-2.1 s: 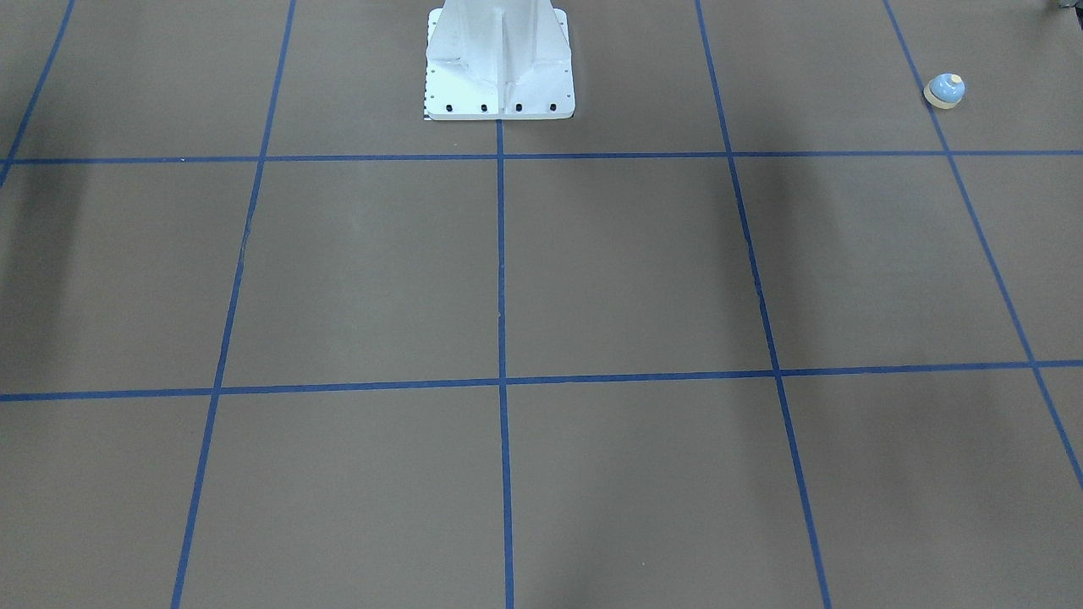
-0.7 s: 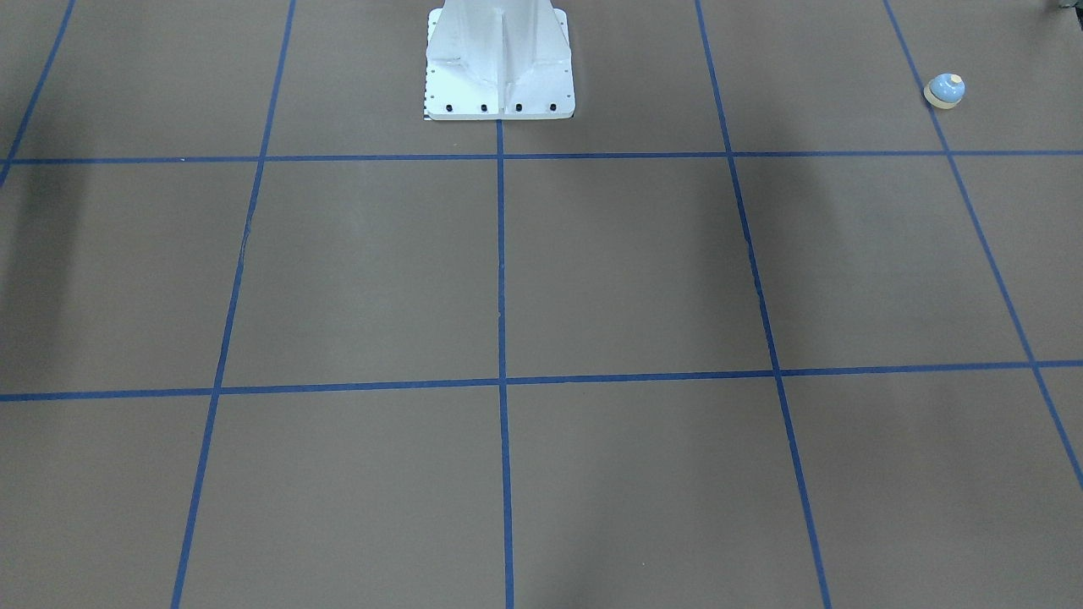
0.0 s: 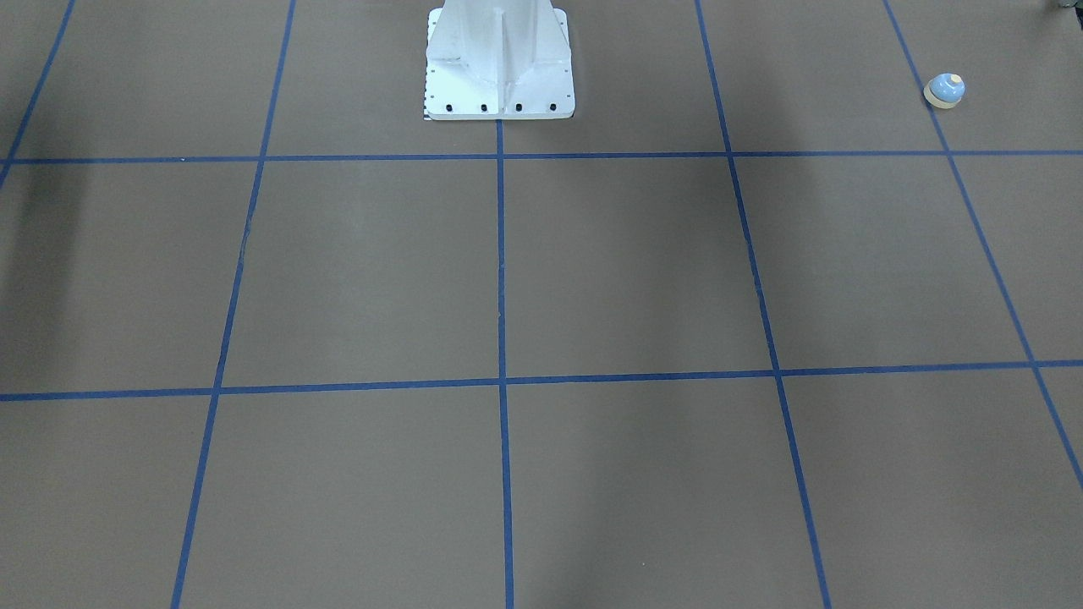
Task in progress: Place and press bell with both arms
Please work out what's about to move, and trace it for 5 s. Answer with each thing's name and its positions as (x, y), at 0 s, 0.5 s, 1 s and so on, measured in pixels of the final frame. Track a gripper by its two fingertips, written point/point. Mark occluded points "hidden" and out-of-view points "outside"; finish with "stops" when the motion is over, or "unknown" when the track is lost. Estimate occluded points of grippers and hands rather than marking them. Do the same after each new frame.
robot's left gripper: outside outside/(1064, 93) (1041, 54)/(1010, 106) (997, 39)/(991, 94) (975, 46)/(990, 95) (947, 54)/(967, 98) (935, 60)/(953, 103) (940, 64)/(959, 106) (941, 66)/(962, 105) stops

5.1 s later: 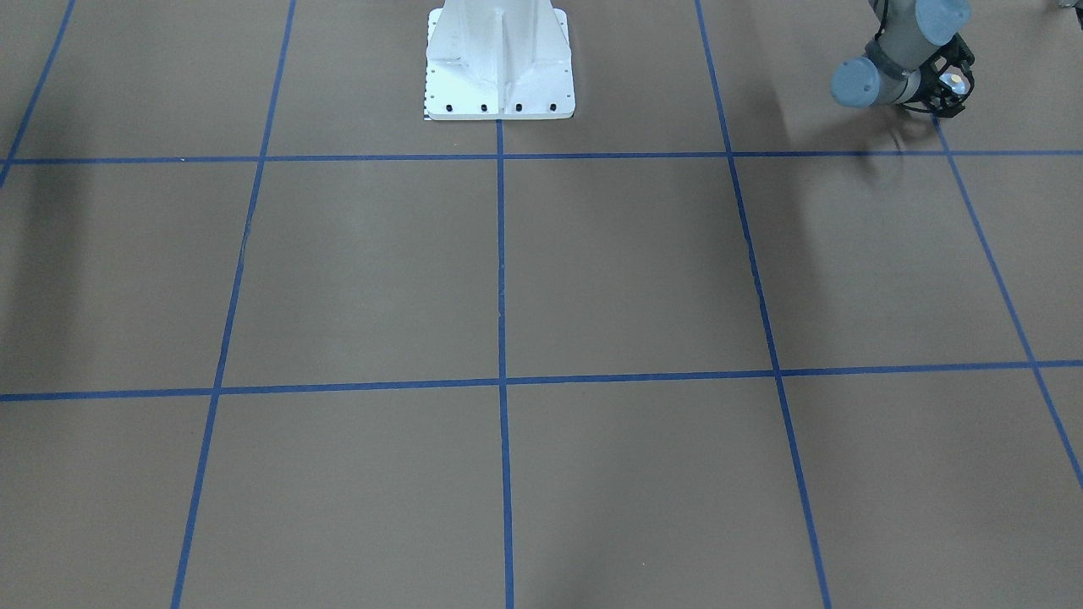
small blue bell: (948, 88) (950, 85) (952, 83) (974, 66) (1018, 38) (1036, 88) (1054, 138) (1033, 203) (992, 269) (849, 305) (705, 342)
robot's left gripper: (939, 61)/(963, 98) (941, 63)/(964, 99) (948, 66)/(963, 91) (977, 49)/(993, 74) (1025, 10)/(1038, 40) (1044, 37)/(1049, 71) (1066, 116)/(1063, 154) outside/(1073, 227) (1018, 264)/(990, 304) (836, 331)/(794, 353) (718, 364)/(672, 372)

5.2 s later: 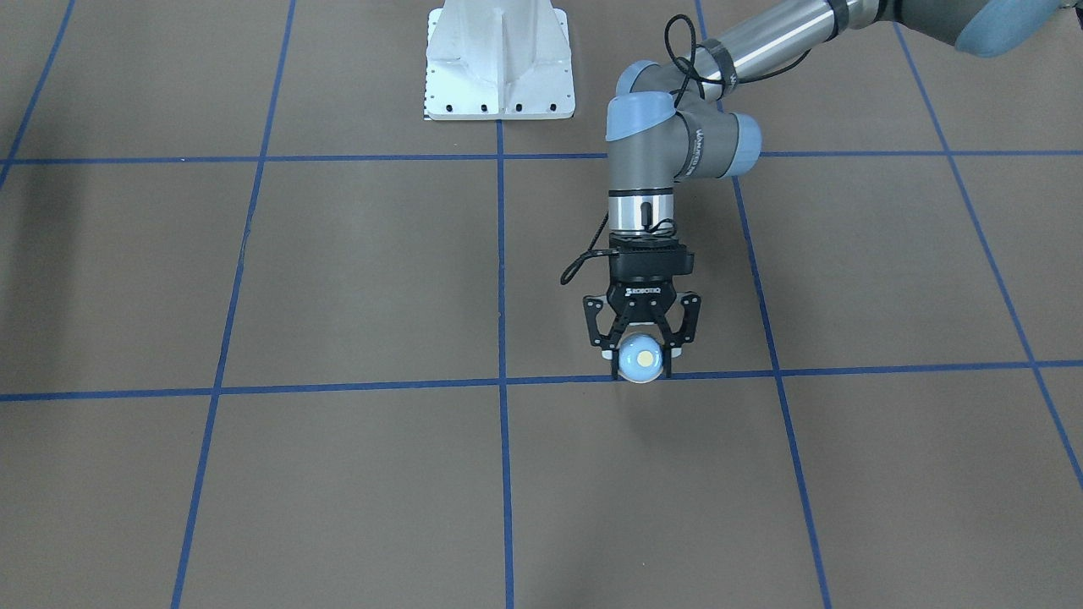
small blue bell: (640, 359) (558, 348) (476, 338) (456, 334) (456, 334) stops
robot's left gripper: (665, 377)/(618, 378) (544, 372)/(499, 365) (479, 357)/(438, 344) (466, 358)/(427, 346) (469, 359)/(431, 347) (470, 355)/(424, 340) (454, 342)/(394, 319) (479, 376)/(414, 353) (582, 417)/(512, 400) (738, 424)/(667, 407) (913, 411)/(836, 393)
robot's right gripper: outside outside outside outside outside outside outside outside outside (167, 312)/(88, 312) (329, 301)/(256, 300)

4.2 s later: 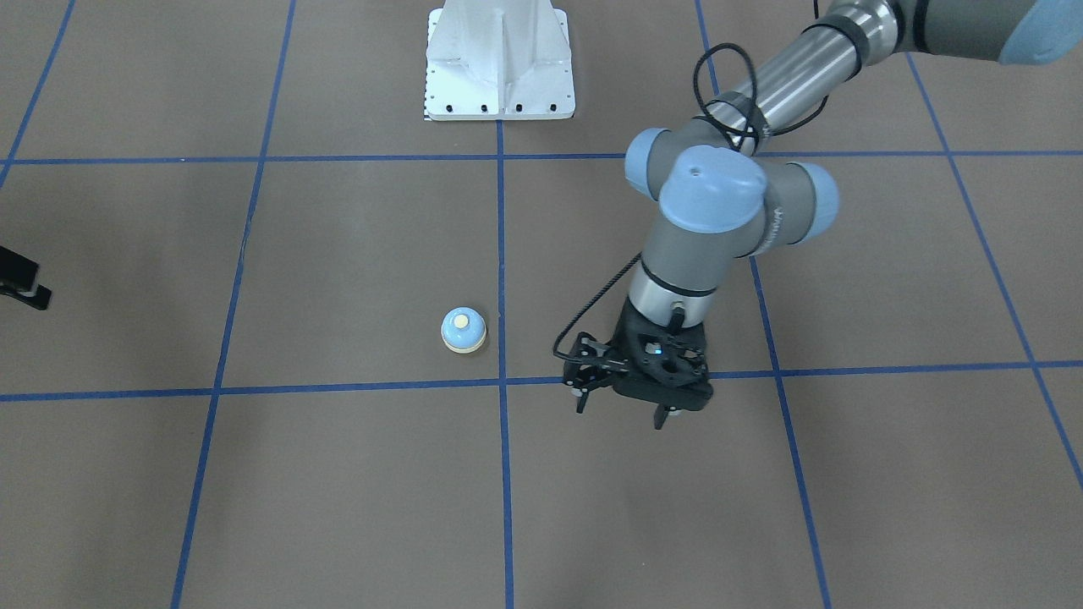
robot's left gripper: (655, 423)/(584, 408) (817, 422)/(744, 405) (987, 401)/(906, 380) (1053, 392)/(967, 369) (1060, 388)/(974, 365) (1061, 387)/(975, 365) (1060, 387)/(974, 365) (1058, 387)/(973, 365) (1059, 387)/(973, 364) (1060, 385)/(974, 363) outside/(1007, 345)
robot's right gripper: (54, 301)/outside (255, 309)/(178, 308) (377, 302)/(316, 300) (429, 312)/(424, 312) (456, 317)/(456, 317) (462, 331)/(462, 331) (464, 333)/(464, 333) (463, 330)/(463, 330) (459, 334)/(459, 334) (462, 339)/(462, 339) (427, 327)/(384, 323)

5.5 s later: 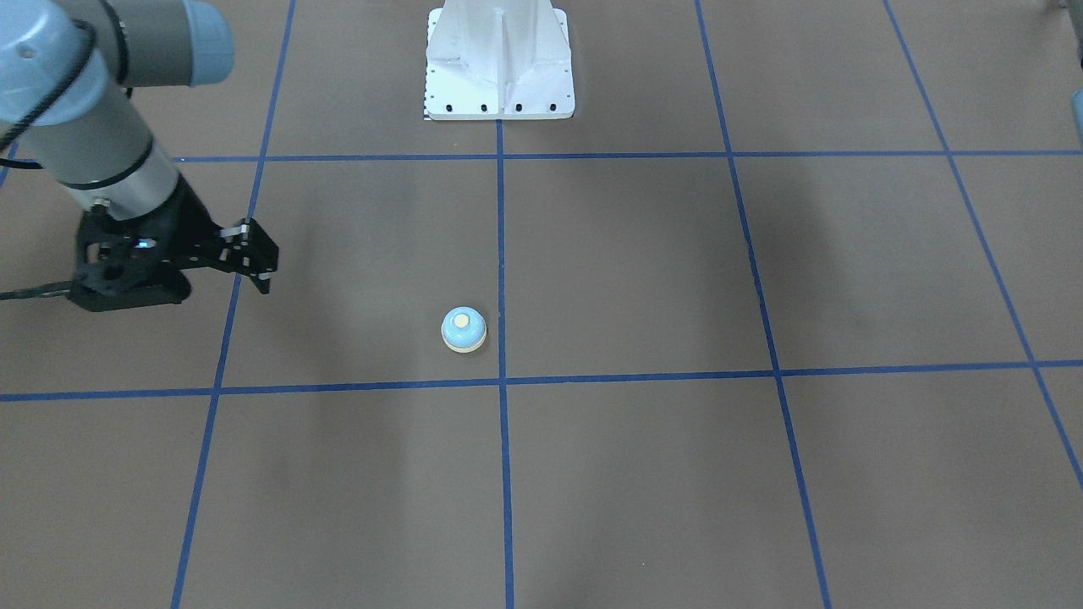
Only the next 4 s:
robot's right gripper: (263, 289)/(183, 298) (123, 281)/(41, 286) outside outside outside outside stops

